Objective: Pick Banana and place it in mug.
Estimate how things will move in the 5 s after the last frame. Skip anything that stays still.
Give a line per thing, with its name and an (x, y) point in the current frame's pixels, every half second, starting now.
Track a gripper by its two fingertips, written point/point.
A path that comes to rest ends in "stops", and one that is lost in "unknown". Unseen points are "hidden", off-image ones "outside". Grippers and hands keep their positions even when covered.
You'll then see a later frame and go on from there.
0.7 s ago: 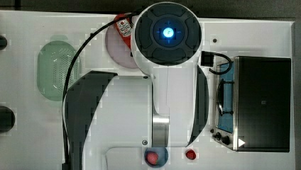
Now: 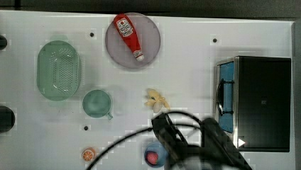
gripper: (189, 154)/(165, 122) (172, 117)/(151, 100) (169, 115)/(149, 108) (173, 105)/(154, 102) (164, 105)/(150, 104) (162, 99)/(154, 98) (169, 106)/(159, 105) (151, 102)/(137, 101) (88, 129)/(77, 126) (84, 117)/(75, 114) (107, 120)/(96, 113)

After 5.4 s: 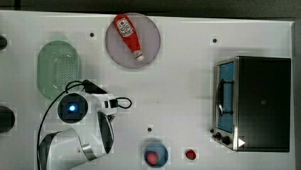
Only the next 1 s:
gripper: (107, 114)/(89, 101) (118, 104)/(99, 86) (152, 102)/(131, 77)

